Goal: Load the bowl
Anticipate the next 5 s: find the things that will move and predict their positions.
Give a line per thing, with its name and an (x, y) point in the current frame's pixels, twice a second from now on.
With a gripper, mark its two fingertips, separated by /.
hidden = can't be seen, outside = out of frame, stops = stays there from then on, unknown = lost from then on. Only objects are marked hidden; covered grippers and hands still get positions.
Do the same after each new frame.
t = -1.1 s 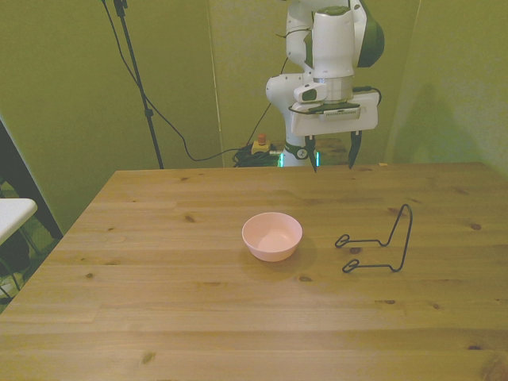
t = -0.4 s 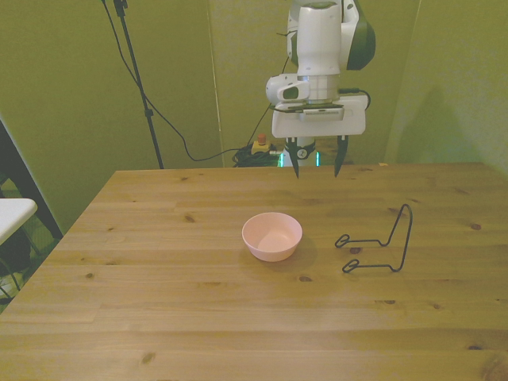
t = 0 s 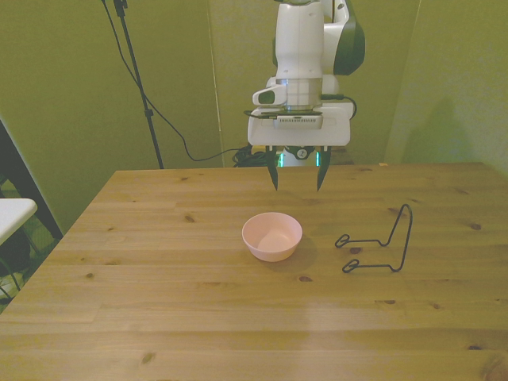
pink bowl: (272, 237) (272, 237) (272, 237) (273, 237) (276, 236) (290, 228) (323, 200) (350, 210) (372, 219) (376, 225) (376, 228)
gripper: (277, 188)/(314, 189) (280, 226)/(318, 228) (281, 240)/(318, 244) (288, 240)/(315, 243) (299, 240)/(309, 241) (316, 223)/(316, 223) (345, 183)/(345, 183) (383, 190)/(383, 190) (388, 196)/(388, 196) (388, 200)/(388, 200) (387, 202)/(387, 202)

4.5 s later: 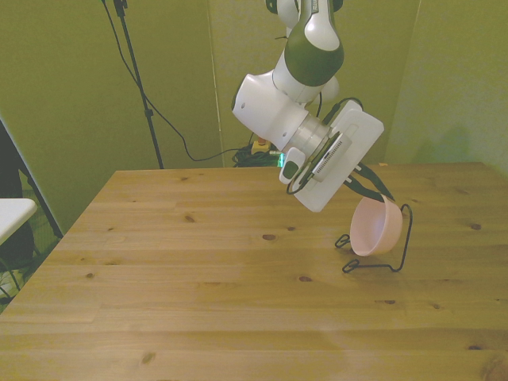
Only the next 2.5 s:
gripper: (388, 200)/(388, 200) (387, 202)/(387, 202) (387, 205)/(387, 205) (381, 209)/(381, 209) (373, 206)/(381, 196) (329, 189)/(353, 170)

